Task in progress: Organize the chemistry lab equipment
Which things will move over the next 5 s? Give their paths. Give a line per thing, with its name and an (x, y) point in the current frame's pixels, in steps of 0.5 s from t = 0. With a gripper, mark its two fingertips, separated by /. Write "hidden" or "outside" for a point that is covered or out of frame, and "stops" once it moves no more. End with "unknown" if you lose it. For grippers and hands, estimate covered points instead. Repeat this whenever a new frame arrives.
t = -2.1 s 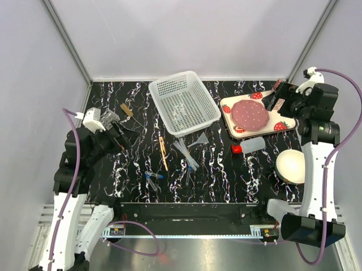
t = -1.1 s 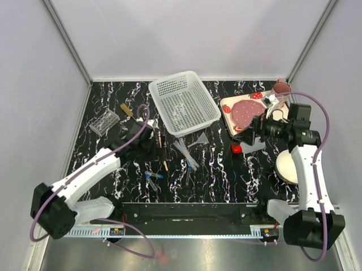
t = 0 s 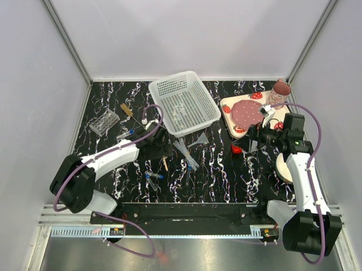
wooden test tube clamp: (163, 154) (163, 154) (163, 154) (161, 153) (155, 138) (177, 105) (185, 116) stops
left gripper: (160, 158)/(171, 155) (159, 160)/(170, 158) (161, 159)/(167, 158) (159, 157)/(164, 157) (152, 143)/(157, 142) (173, 110)/(179, 108) (171, 109)/(182, 105) (141, 126)/(151, 119) (136, 160)/(145, 147) (140, 162)/(149, 149) (140, 163)/(149, 151)
right gripper: (233, 143)/(247, 153) (233, 143)/(247, 153) (233, 143)/(247, 153) (233, 143)/(247, 153) (233, 143)/(247, 153) (234, 143)/(247, 153) (234, 144)/(248, 154) (230, 146)/(244, 156) (212, 152)/(227, 159) (188, 153)/(203, 167) (178, 154)/(191, 163)

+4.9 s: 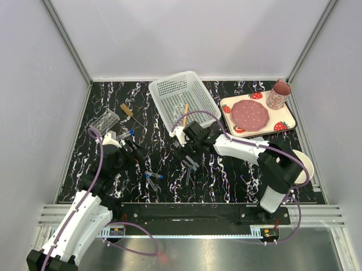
bundle of clear plastic pipettes: (186, 154) (187, 154) (186, 152) (182, 150) (185, 108) (190, 109) (190, 113) (188, 119) stops
left gripper: (140, 163)/(149, 151) (139, 164)/(148, 152) (139, 164)/(148, 152) (136, 163)/(144, 149) (133, 161)/(140, 147) (132, 161)/(141, 147) (132, 162)/(141, 147) (133, 159)/(142, 145) (134, 136)/(145, 127) (128, 123)/(143, 114) (126, 118)/(141, 110)
right gripper: (177, 154)/(191, 163) (182, 154)/(191, 159) (185, 153)/(190, 156) (186, 151)/(190, 154) (191, 113)/(195, 115) (191, 106)/(195, 108) (192, 108)/(197, 110) (189, 108)/(199, 116) (208, 127)/(223, 136) (219, 138)/(235, 147) (222, 140)/(237, 148)

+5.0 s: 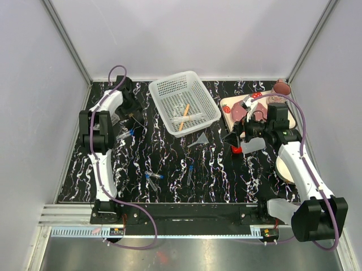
test tube brush with wire handle: (131, 115) (131, 115) (132, 116) (132, 106) (151, 100) (174, 100) (183, 99) (184, 105) (182, 108) stops
left gripper: (126, 118)/(141, 110) (129, 116)/(136, 113) (130, 116)/(134, 114) (130, 111)/(133, 109) (151, 111)/(154, 108) (175, 112)/(178, 110) (182, 107)/(186, 105) (172, 108)/(183, 100) (135, 122)/(144, 108) (131, 152)/(139, 139) (131, 154)/(139, 141)
right gripper: (222, 139)/(237, 148) (222, 139)/(237, 148) (222, 139)/(237, 148) (223, 141)/(238, 150) (225, 142)/(239, 151) (225, 142)/(240, 151) (226, 142)/(241, 151) (227, 142)/(242, 151) (228, 141)/(243, 150) (244, 147)/(257, 157) (251, 146)/(264, 157)

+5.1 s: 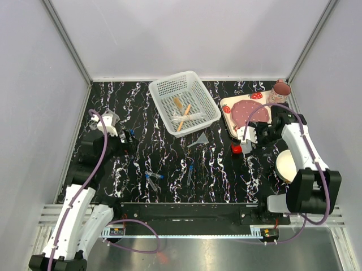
wash bottle with red cap: (249, 146) (249, 147) (249, 148) (245, 144) (219, 114) (203, 98) (197, 99) (193, 105) stops
left gripper: (131, 154)/(139, 141) (130, 154)/(138, 141) (130, 154)/(138, 141) (131, 154)/(139, 141) (131, 154)/(139, 141) (132, 154)/(140, 141) (140, 159)/(149, 147) (152, 167)/(163, 156) (151, 165)/(162, 154) (151, 164)/(161, 151) (152, 163)/(162, 150)
right gripper: (253, 145)/(266, 156) (253, 143)/(262, 156) (253, 144)/(259, 156) (248, 139)/(250, 149) (225, 111)/(221, 121) (208, 95)/(202, 105) (204, 103)/(205, 111) (204, 121)/(218, 126) (202, 126)/(216, 130) (201, 130)/(213, 134) (201, 133)/(209, 136)

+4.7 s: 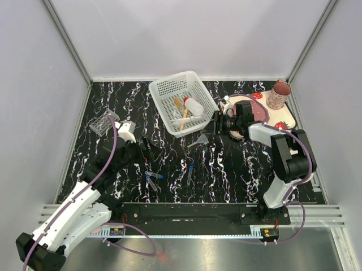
clear plastic funnel: (200, 140) (200, 140) (198, 140) (196, 139) (196, 142) (196, 142) (194, 142) (183, 121) (180, 107) (178, 107) (178, 113)
left gripper: (152, 163)/(162, 150) (152, 164)/(162, 150) (154, 166)/(164, 153) (164, 160)/(176, 152) (178, 155)/(187, 149) (188, 154)/(192, 150) (189, 153)/(191, 151) (179, 133)/(182, 131) (172, 116)/(176, 115) (172, 116)/(176, 115) (168, 115)/(176, 114)
right gripper: (201, 132)/(212, 135) (201, 134)/(206, 136) (201, 135)/(205, 137) (201, 135)/(204, 137) (201, 138)/(204, 140) (201, 139)/(204, 141) (203, 136)/(205, 144) (219, 133)/(235, 142) (224, 135)/(242, 143) stops

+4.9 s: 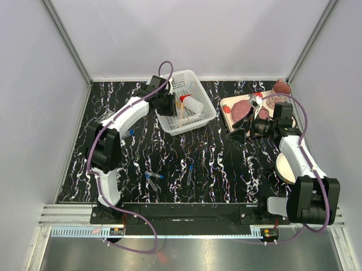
left gripper: (168, 116)/(176, 115) (162, 113)/(171, 110) (144, 134)/(152, 122) (138, 149)/(146, 136) (142, 155)/(149, 144) (145, 157)/(152, 147) (148, 161)/(156, 155) (158, 163)/(165, 153) (174, 169)/(182, 157) (184, 176)/(195, 175) (182, 179)/(194, 179)

